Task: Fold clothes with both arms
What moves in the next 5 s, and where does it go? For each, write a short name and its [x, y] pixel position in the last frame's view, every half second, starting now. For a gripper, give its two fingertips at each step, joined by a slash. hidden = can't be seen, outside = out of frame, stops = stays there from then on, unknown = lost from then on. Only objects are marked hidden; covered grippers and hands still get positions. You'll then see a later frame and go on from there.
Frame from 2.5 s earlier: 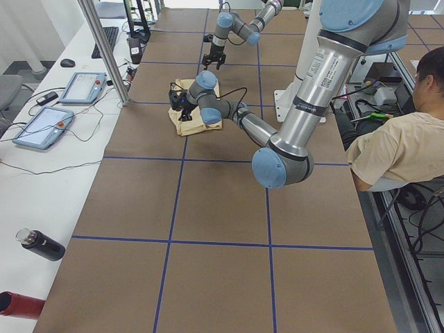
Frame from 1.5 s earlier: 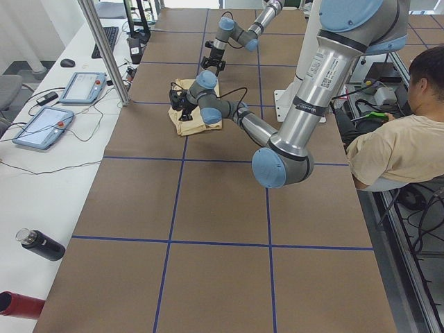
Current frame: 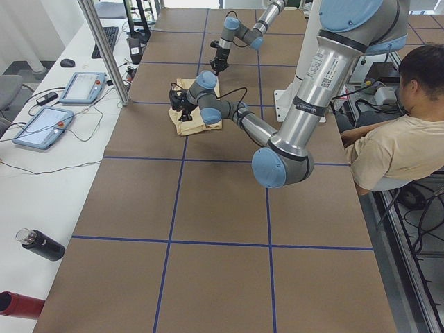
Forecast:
pale yellow shirt: [196, 106] [206, 103] [226, 98] [236, 96] [239, 96] [240, 96] [240, 96] [240, 96] [238, 98] [234, 102] [230, 106]
robot's left gripper: [180, 120]/[178, 111] [180, 116]/[179, 107] [184, 106]/[183, 97] [195, 94]/[193, 85] [207, 101]/[205, 87] [226, 117]/[222, 103] [230, 123]/[227, 110] [231, 124]/[228, 114] [231, 124]/[229, 118] [226, 121]/[226, 121] [198, 122]/[198, 121]
robot's right gripper: [215, 77]/[215, 77] [225, 73]/[225, 73] [258, 76]/[258, 76] [275, 79]/[278, 79] [248, 72]/[257, 72] [220, 64]/[229, 64] [215, 65]/[223, 64] stops

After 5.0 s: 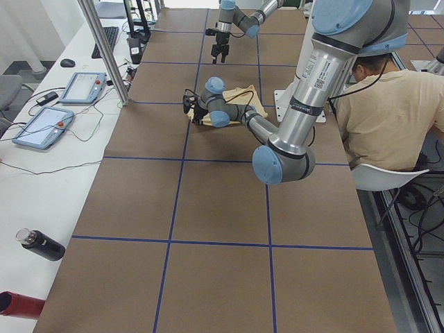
pale yellow shirt: [230, 107] [220, 111] [218, 112] stops
robot's left gripper: [194, 122]/[194, 121] [172, 124]/[172, 120] [174, 122]/[174, 112] [176, 122]/[176, 112] [176, 122]/[176, 112] [176, 122]/[176, 111] [176, 121]/[176, 111] [176, 121]/[176, 110] [178, 122]/[178, 111] [180, 119]/[180, 109] [204, 117]/[201, 106]
robot's right gripper: [214, 64]/[222, 63] [213, 65]/[220, 64] [224, 81]/[231, 80] [239, 93]/[248, 93] [242, 95]/[251, 95] [243, 95]/[252, 95] [244, 97]/[253, 96] [245, 98]/[250, 98] [246, 98]/[247, 98] [246, 96]/[246, 96] [246, 94]/[247, 94]

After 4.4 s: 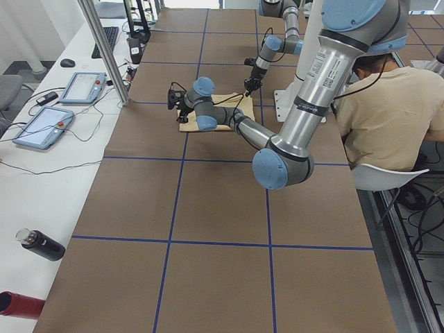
robot's left gripper: [178, 120]/[178, 110] [195, 118]/[193, 107] [232, 120]/[227, 109] [250, 128]/[245, 120] [255, 128]/[250, 121] [255, 127]/[252, 122] [254, 124]/[254, 124] [259, 111]/[259, 111] [254, 103]/[254, 103] [230, 107]/[230, 107] [204, 113]/[203, 113]
robot's right gripper: [246, 96]/[246, 96] [246, 94]/[246, 94] [247, 93]/[248, 93] [247, 93]/[248, 93] [247, 93]/[248, 93] [247, 93]/[248, 93] [247, 93]/[248, 93] [250, 87]/[250, 87] [240, 80]/[240, 80] [218, 84]/[218, 84] [201, 88]/[202, 88]

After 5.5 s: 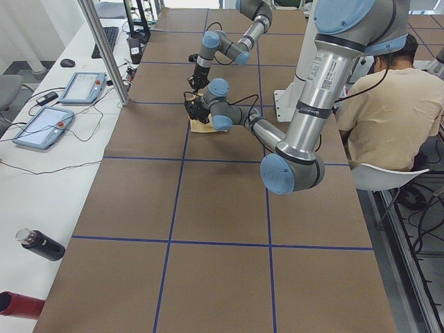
robot's left gripper: [196, 119]/[196, 118] [190, 122]/[190, 122] [179, 128]/[177, 125] [174, 128]/[172, 122] [170, 128]/[170, 122] [159, 146]/[162, 139] [123, 197]/[128, 189] [106, 225]/[114, 217] [137, 218]/[145, 208] [186, 212]/[192, 201] [223, 222]/[227, 209]
robot's right gripper: [194, 94]/[195, 94] [189, 94]/[190, 94] [172, 89]/[179, 89] [164, 82]/[177, 81] [169, 63]/[180, 61] [176, 25]/[183, 20] [182, 1]/outside outside outside [225, 0]/outside [241, 4]/outside

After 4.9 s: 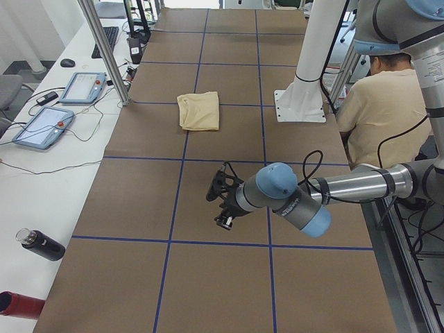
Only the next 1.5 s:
robot's left gripper: [217, 220]/[222, 208] [220, 223]/[228, 205] [178, 211]/[190, 188] [154, 199]/[166, 177]
robot's right gripper: [239, 4]/outside [237, 3]/outside [215, 3]/outside [208, 5]/[210, 1]

